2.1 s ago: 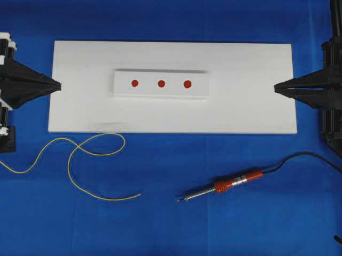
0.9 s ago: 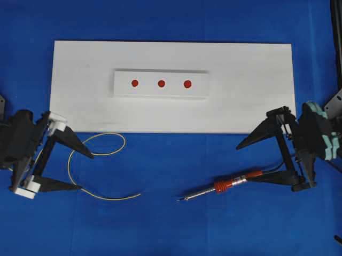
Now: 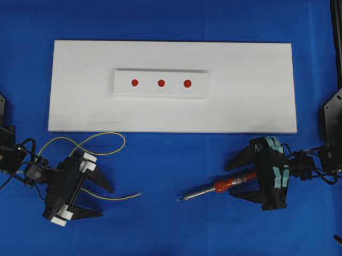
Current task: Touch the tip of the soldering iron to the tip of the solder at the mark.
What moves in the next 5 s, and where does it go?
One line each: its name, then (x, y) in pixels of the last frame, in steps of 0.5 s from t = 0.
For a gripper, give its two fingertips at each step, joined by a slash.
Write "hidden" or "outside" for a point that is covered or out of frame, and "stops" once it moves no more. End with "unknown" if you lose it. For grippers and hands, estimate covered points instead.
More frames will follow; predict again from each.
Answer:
red soldering iron: (223, 186) (220, 179) (225, 183) (233, 186) (233, 174) (227, 124) (226, 85) (223, 85) (217, 83) (209, 83) (199, 84)
yellow solder wire: (76, 163) (76, 164) (73, 162) (72, 159) (73, 153) (75, 139) (76, 124) (75, 122) (72, 121) stops
robot's left gripper: (111, 194)/(97, 220) (102, 201)/(101, 204) (97, 201)/(96, 204) (90, 194)/(89, 198) (99, 183)/(98, 186) (117, 133)/(117, 137) (124, 98)/(124, 101) (123, 94)/(124, 97) (115, 94)/(115, 97) (113, 96)/(113, 99) (112, 93)/(112, 97)
robot's right gripper: (234, 198)/(230, 170) (232, 184)/(231, 180) (233, 187)/(233, 182) (244, 192)/(243, 188) (243, 180)/(242, 175) (234, 128)/(234, 124) (232, 92)/(233, 88) (230, 93)/(231, 89) (223, 91)/(224, 87) (213, 89)/(214, 85) (206, 92)/(207, 88)

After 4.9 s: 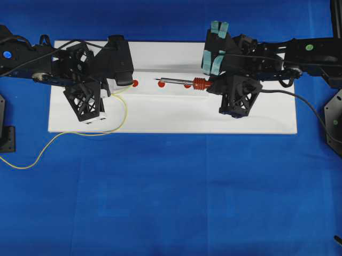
red soldering iron: (202, 84) (186, 84) (180, 85) stops
yellow solder wire: (72, 121) (72, 121) (72, 121) (72, 121) (72, 121) (72, 121) (72, 121) (72, 121) (71, 121) (66, 121) (63, 121)
robot's left gripper: (112, 93)/(112, 96) (114, 93)/(114, 96) (113, 93)/(114, 96) (113, 93)/(113, 96) (113, 93)/(113, 96) (113, 93)/(113, 96) (113, 93)/(113, 96) (113, 93)/(113, 96) (113, 93)/(113, 96) (97, 92)/(97, 95) (92, 92)/(93, 95)
robot's right gripper: (208, 92)/(209, 88) (191, 91)/(192, 87) (186, 92)/(188, 88) stops

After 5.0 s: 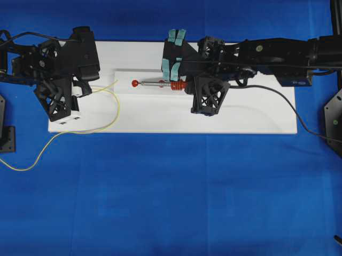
red soldering iron: (178, 85) (199, 84) (211, 82) (209, 82) (211, 83) (211, 83) (210, 84) (209, 85) (207, 87) stops
yellow solder wire: (63, 121) (63, 121) (67, 121) (76, 122) (80, 119) stops
robot's left gripper: (92, 92)/(93, 95) (92, 92)/(93, 95) (95, 91)/(96, 95) (133, 101)/(133, 105) (140, 97)/(141, 101) (141, 96)/(142, 99) stops
robot's right gripper: (185, 92)/(186, 88) (211, 89)/(212, 85) (218, 90)/(219, 86) (216, 89)/(217, 85) (218, 90)/(219, 86) (218, 91)/(219, 87) (218, 92)/(219, 87) (217, 94)/(218, 90) (214, 94)/(215, 90) stops

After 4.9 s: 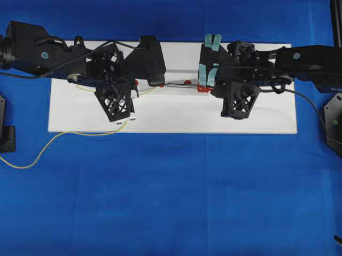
red soldering iron: (205, 88) (205, 88) (205, 88) (205, 88) (205, 88) (205, 88) (209, 84) (231, 79) (246, 79) (241, 80) (240, 80)
yellow solder wire: (80, 118) (81, 118) (81, 118) (81, 118) (80, 119) (75, 120) (72, 121) (73, 121) (78, 120) (92, 120) (92, 120)
robot's left gripper: (140, 94)/(141, 98) (142, 94)/(143, 97) (142, 95)/(143, 98) (142, 95)/(142, 99) (142, 95)/(142, 99) (128, 94)/(128, 97) (116, 92)/(117, 95) (117, 92)/(118, 95) (136, 92)/(136, 95) (169, 93)/(170, 96) (168, 94)/(169, 97)
robot's right gripper: (212, 94)/(213, 90) (212, 94)/(213, 90) (212, 94)/(213, 90) (212, 94)/(213, 90) (212, 94)/(213, 90) (212, 94)/(213, 90) (212, 93)/(213, 89) (246, 84)/(247, 80) (253, 86)/(254, 82) (248, 88)/(249, 83) (248, 87)/(248, 83)

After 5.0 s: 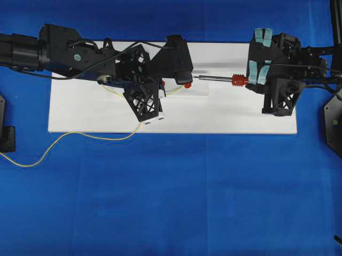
red soldering iron: (240, 80) (237, 82) (233, 85) (233, 85) (233, 85) (233, 85) (233, 85) (233, 85) (233, 85) (233, 84) (254, 76)
yellow solder wire: (92, 120) (92, 120) (92, 120) (93, 120) (93, 120) (93, 120) (92, 120) (92, 120) (86, 122) (78, 123) (75, 123)
robot's left gripper: (168, 94)/(168, 97) (167, 94)/(168, 97) (167, 94)/(167, 97) (168, 94)/(169, 97) (168, 94)/(169, 97) (168, 95)/(169, 98) (168, 95)/(169, 98) (168, 95)/(168, 98) (150, 97)/(151, 101) (125, 96)/(125, 100) (119, 96)/(119, 100)
robot's right gripper: (248, 87)/(248, 83) (241, 90)/(242, 86) (241, 92)/(241, 87) (240, 92)/(241, 87) (240, 91)/(241, 87) (240, 92)/(241, 87) (240, 92)/(241, 87) (240, 92)/(241, 87) (240, 92)/(241, 87) (240, 92)/(241, 87) (258, 83)/(259, 79)

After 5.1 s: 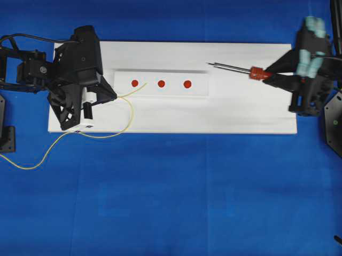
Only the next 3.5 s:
red soldering iron: (259, 74) (258, 95) (244, 130) (226, 170) (218, 188) stops
yellow solder wire: (75, 123) (75, 131) (75, 144) (76, 159) (77, 165) stops
robot's left gripper: (117, 96)/(118, 100) (117, 116)/(117, 120) (110, 186)/(108, 189) (115, 204)/(114, 207) (115, 201)/(112, 209) (112, 188)/(101, 220) (106, 147)/(95, 181) (77, 96)/(72, 131)
robot's right gripper: (265, 82)/(266, 78) (266, 96)/(266, 92) (249, 162)/(248, 157) (231, 187)/(230, 183) (225, 195)/(224, 186) (229, 205)/(222, 175) (242, 149)/(238, 115) (268, 109)/(269, 77)

